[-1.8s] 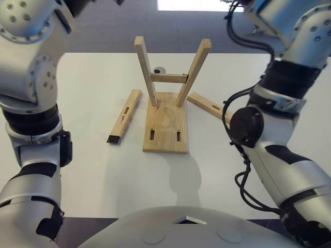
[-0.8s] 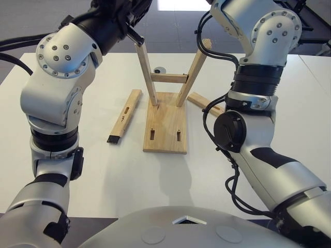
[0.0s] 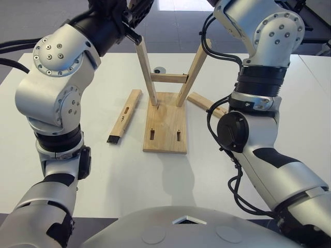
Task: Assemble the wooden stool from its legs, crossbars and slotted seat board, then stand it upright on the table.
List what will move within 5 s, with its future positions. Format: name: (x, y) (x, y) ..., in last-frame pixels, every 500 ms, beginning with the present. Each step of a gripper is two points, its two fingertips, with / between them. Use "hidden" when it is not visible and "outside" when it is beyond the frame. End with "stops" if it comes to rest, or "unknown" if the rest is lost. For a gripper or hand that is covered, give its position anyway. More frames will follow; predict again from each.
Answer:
short wooden crossbar: hidden hidden (231, 89) (228, 88) (224, 89) (222, 91) (223, 92) (225, 92) (225, 91) (230, 92) (231, 94)
left gripper: outside outside (55, 53)/(71, 45) (64, 55)/(80, 49) (74, 60)/(90, 55) (79, 65)/(95, 60) (83, 68)/(99, 64) (87, 70)/(103, 67) (86, 71)/(103, 68) stops
right gripper: outside outside (228, 70)/(235, 69) (226, 68)/(233, 67) (221, 70)/(229, 68) (217, 74)/(224, 72) (217, 76)/(225, 74) (221, 76)/(228, 74) (214, 85)/(226, 83) (211, 98)/(224, 94) (214, 98)/(226, 94)

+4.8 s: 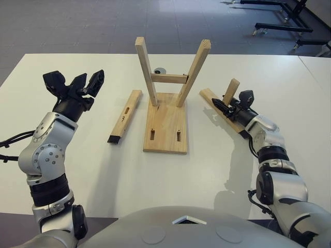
left gripper: (86, 73)/(103, 70) (86, 74)/(103, 70) (85, 74)/(102, 70) (84, 75)/(101, 72) (84, 77)/(100, 73) (84, 79)/(101, 75) (86, 81)/(103, 77) (74, 91)/(89, 85) (52, 106)/(65, 95) (58, 103)/(72, 93) (63, 101)/(77, 92)
right gripper: (212, 99)/(224, 95) (217, 97)/(229, 93) (222, 90)/(234, 86) (228, 64)/(243, 62) (234, 37)/(253, 38) (238, 25)/(258, 25) (241, 34)/(257, 30) (245, 62)/(260, 56) (251, 104)/(264, 97) (236, 115)/(248, 107) (223, 123)/(236, 116)

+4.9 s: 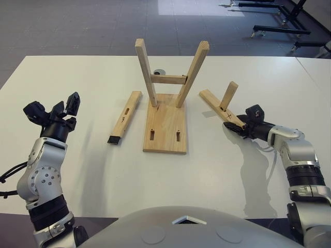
short wooden crossbar: (229, 96) hidden hidden hidden hidden hidden hidden hidden hidden (147, 1) (160, 43)
wooden leg marked 4: (226, 113) hidden hidden hidden (165, 3) (159, 4) (153, 5) (150, 4) (146, 6) (133, 23) (124, 57)
left gripper: (63, 101)/(77, 92) outside outside outside outside outside outside outside outside (96, 0)/(114, 0) (114, 29)/(127, 27)
right gripper: (223, 123)/(236, 116) outside outside outside (163, 0)/(173, 0) (155, 0)/(167, 0) (149, 1)/(161, 0) (146, 2)/(158, 0) (145, 7)/(157, 3) (149, 16)/(160, 13) (180, 82)/(184, 68)

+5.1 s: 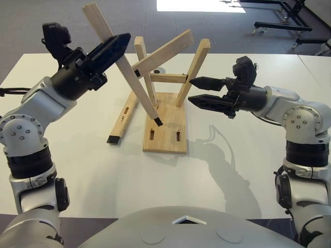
short wooden crossbar: (163, 54) (148, 86) (153, 73) (155, 82) (157, 90) (162, 96) (163, 97) (164, 97) (166, 98) (167, 98) (169, 97)
wooden leg marked 4: (122, 64) (121, 89) (118, 77) (122, 88) (126, 97) (131, 100) (132, 99) (134, 100) (136, 101) stops
left gripper: (119, 36)/(130, 34) (127, 67)/(136, 74) (126, 53)/(134, 66) (127, 64)/(130, 74) (129, 73)/(129, 81) (137, 78)/(136, 87) (139, 77)/(138, 87) (141, 78)/(139, 88) (143, 80)/(142, 89) (144, 79)/(143, 89) (144, 79)/(145, 89)
right gripper: (188, 98)/(189, 81) (191, 114)/(197, 101) (190, 114)/(193, 102) (195, 109)/(195, 101) (199, 104)/(197, 100) (197, 103)/(195, 100) (195, 103)/(193, 100) (194, 102)/(192, 99) stops

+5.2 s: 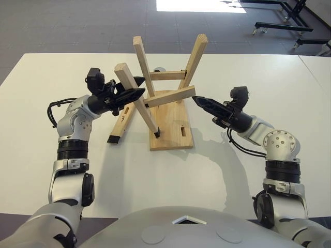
short wooden crossbar: (170, 97) (170, 96) (169, 98) (169, 95) (168, 94) (169, 97) (170, 100) (171, 101) (172, 102) (175, 105) (180, 103)
wooden leg marked 4: (139, 100) (139, 100) (138, 102) (137, 99) (137, 99) (138, 103) (139, 104) (140, 105) (141, 105) (144, 107) (151, 106)
left gripper: (145, 79)/(145, 89) (145, 79)/(146, 89) (144, 81)/(145, 92) (143, 79)/(144, 90) (142, 78)/(144, 89) (143, 81)/(145, 93) (145, 83)/(146, 95) (147, 85)/(148, 97) (148, 86)/(149, 98) (152, 90)/(153, 103) (159, 90)/(163, 104)
right gripper: (193, 99)/(192, 97) (193, 99)/(192, 96) (193, 99)/(191, 97) (191, 99)/(190, 96) (191, 99)/(189, 96) (191, 100)/(189, 97) (191, 101)/(190, 97) (191, 102)/(192, 97) (192, 102)/(193, 98) (203, 88)/(214, 82) (223, 62)/(251, 54)

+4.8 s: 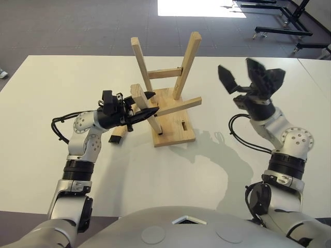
short wooden crossbar: (178, 106) (183, 97) (185, 95) (187, 93) stops
wooden leg marked 4: (147, 109) (155, 102) (157, 102) (162, 99) stops
wooden leg marked 3: (125, 116) (125, 116) (125, 116) (125, 116) (125, 116) (124, 116) (123, 116) (124, 117) (106, 107) hidden (145, 4)
wooden stool seat with two legs and crossbar attached: (169, 96) (167, 89) (166, 88) (166, 84) stops
left gripper: (156, 93)/(159, 107) (163, 86)/(170, 100) (164, 88)/(171, 101) (163, 91)/(175, 102) (154, 108)/(165, 121) (128, 113)/(144, 116) (115, 121)/(134, 122) (116, 126)/(129, 127) (99, 118)/(111, 119) outside (140, 0)/(154, 0)
right gripper: (219, 65)/(247, 58) (229, 57)/(255, 48) (227, 59)/(252, 49) (223, 64)/(245, 53) (221, 65)/(243, 55) (231, 64)/(253, 55) (233, 65)/(255, 56) (231, 67)/(252, 58) (233, 66)/(254, 56) outside outside

